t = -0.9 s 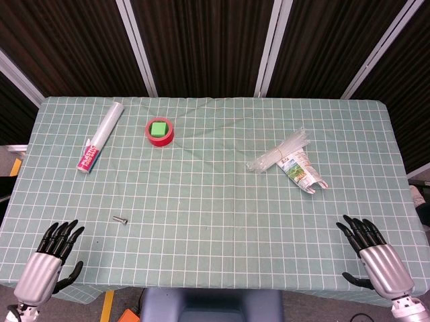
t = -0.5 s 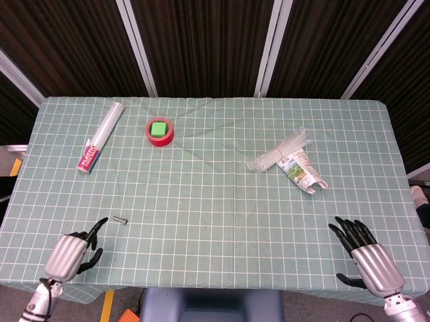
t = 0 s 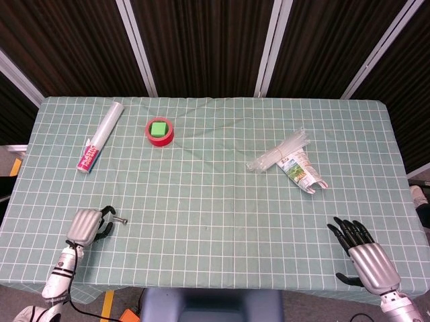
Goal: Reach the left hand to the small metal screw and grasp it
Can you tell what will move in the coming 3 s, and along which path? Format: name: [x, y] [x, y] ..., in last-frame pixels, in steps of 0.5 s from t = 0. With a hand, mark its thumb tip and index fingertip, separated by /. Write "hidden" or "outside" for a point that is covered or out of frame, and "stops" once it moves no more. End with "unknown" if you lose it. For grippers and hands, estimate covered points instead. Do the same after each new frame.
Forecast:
small metal screw: [120, 220] [120, 220] [121, 219] [122, 218] [125, 219] [129, 220] [130, 220]
left hand: [111, 223]/[114, 213] [114, 221]/[116, 214] [116, 221]/[119, 215] [118, 220]/[119, 215] [122, 221]/[123, 215] [125, 223]/[127, 215] [120, 223]/[126, 207]

